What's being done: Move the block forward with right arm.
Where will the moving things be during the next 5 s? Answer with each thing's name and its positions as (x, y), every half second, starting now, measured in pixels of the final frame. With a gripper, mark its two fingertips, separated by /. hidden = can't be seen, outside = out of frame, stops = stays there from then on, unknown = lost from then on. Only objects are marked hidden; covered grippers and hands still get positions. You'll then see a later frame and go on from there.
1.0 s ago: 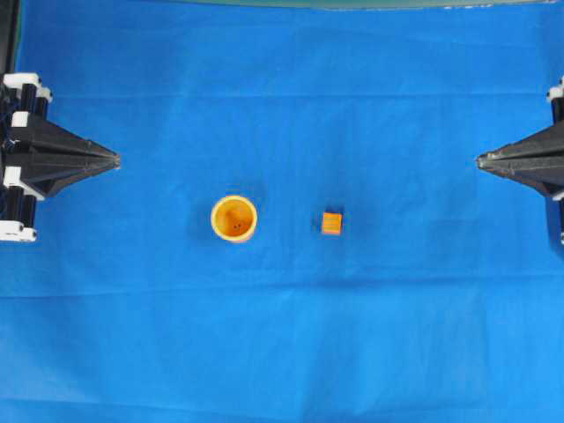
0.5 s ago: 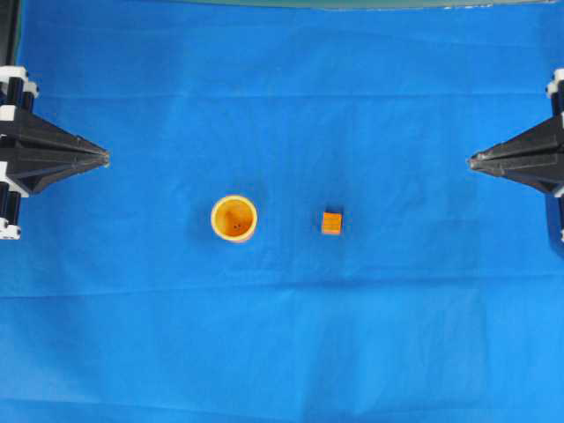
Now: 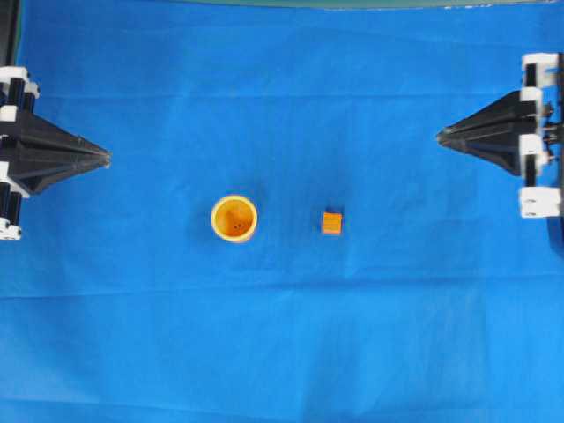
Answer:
small orange block: (331, 223) (331, 223) (331, 223) (331, 223) (331, 223) (331, 224) (331, 226) (338, 222) (359, 207) (371, 209) (378, 223)
robot's right gripper: (427, 154)/(428, 134) (388, 168)/(390, 149) (346, 202)/(352, 155) (334, 238)/(332, 189) (322, 249)/(318, 200) (316, 252)/(312, 204) (315, 249)/(312, 208) (321, 246)/(318, 208) (342, 233)/(339, 190) (344, 222)/(342, 176) (353, 287)/(347, 237)

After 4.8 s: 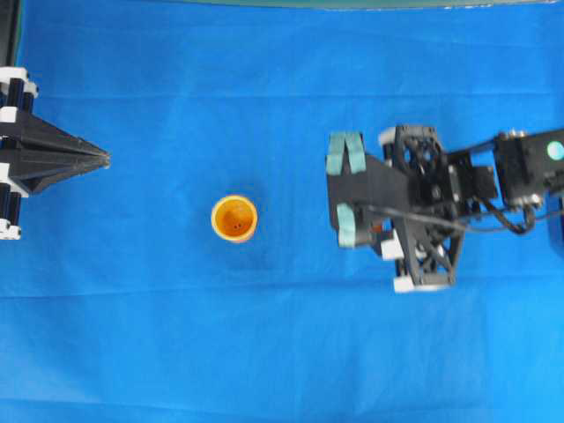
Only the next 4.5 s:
robot's left gripper: (86, 174)/(86, 184) (87, 174)/(86, 185) (85, 176)/(84, 187) (70, 174)/(69, 185) stops
robot's right gripper: (349, 253)/(344, 205) (360, 334)/(353, 281) (350, 414)/(338, 358) outside/(338, 397) outside/(338, 394) outside/(339, 383) outside/(332, 369) outside/(320, 376) outside/(323, 389) outside/(327, 386)

